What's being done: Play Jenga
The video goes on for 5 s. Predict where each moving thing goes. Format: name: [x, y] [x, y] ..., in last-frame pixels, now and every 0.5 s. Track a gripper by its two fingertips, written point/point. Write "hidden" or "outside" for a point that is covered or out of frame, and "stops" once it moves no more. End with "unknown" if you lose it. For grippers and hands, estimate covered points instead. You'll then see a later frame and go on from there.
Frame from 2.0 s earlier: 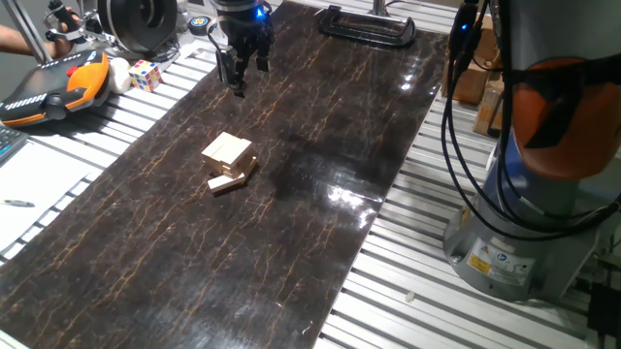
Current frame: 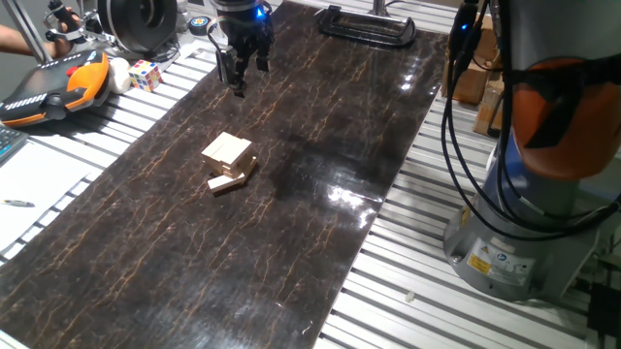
robot gripper: [241, 95]/[263, 70] [241, 95]/[263, 70] [241, 95]/[263, 70] [245, 96]/[261, 74] [251, 93]/[258, 81] stops

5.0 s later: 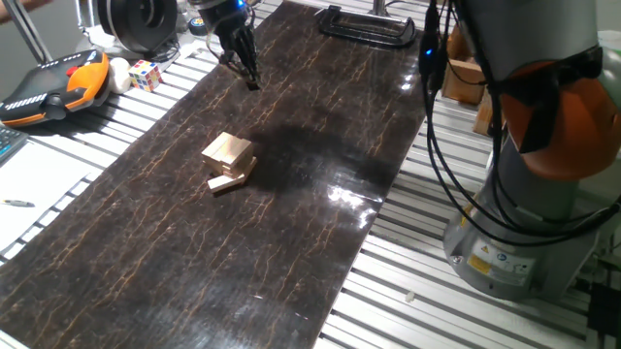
robot gripper: [253, 89]/[257, 85] [249, 94]/[253, 90] [227, 112]/[231, 108] [214, 149]/[218, 145] [212, 160]/[216, 157] [213, 163]/[216, 159] [214, 165]/[218, 162] [217, 167]/[220, 164] stops

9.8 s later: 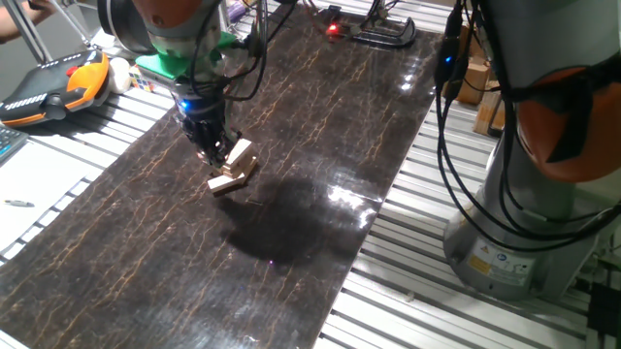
robot gripper: [213, 163]/[219, 166] [202, 161]/[217, 172] [195, 162]/[214, 177] [192, 165]/[211, 181] [190, 168]/[209, 184] [196, 176]/[212, 189] [202, 184]/[215, 194] [206, 187]/[218, 196] stops

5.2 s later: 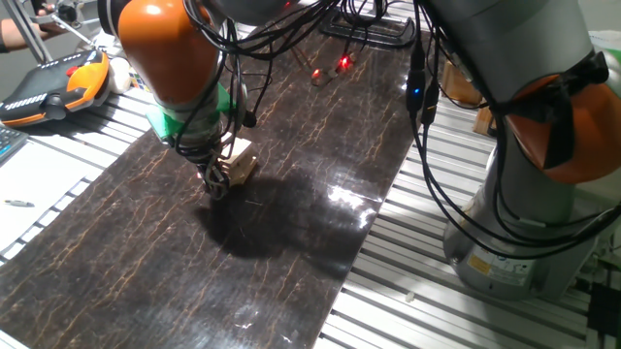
wooden Jenga block: [227, 183] [227, 183] [227, 183] [227, 183] [227, 183] [227, 184] [227, 185] [228, 187] [228, 189] [227, 193] [225, 199]
robot gripper: [212, 185]/[218, 196] [213, 185]/[218, 195] [213, 185]/[218, 195] [213, 185]/[218, 196] [213, 186]/[218, 197] [213, 187]/[218, 198] [213, 189]/[218, 200] [213, 191]/[219, 202] [213, 193]/[219, 205] [213, 197]/[218, 209] [208, 201]/[214, 212]

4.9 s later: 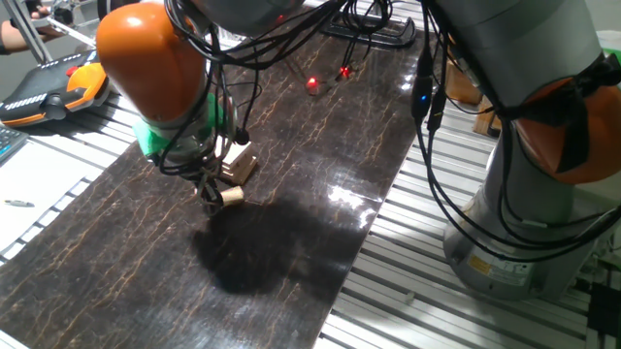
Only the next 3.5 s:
robot gripper: [209, 200]/[214, 211] [205, 207]/[213, 215] [206, 198]/[215, 204] [207, 189]/[217, 193] [209, 177]/[218, 180] [210, 157]/[216, 158] [214, 143]/[219, 143] [221, 137]/[226, 137]

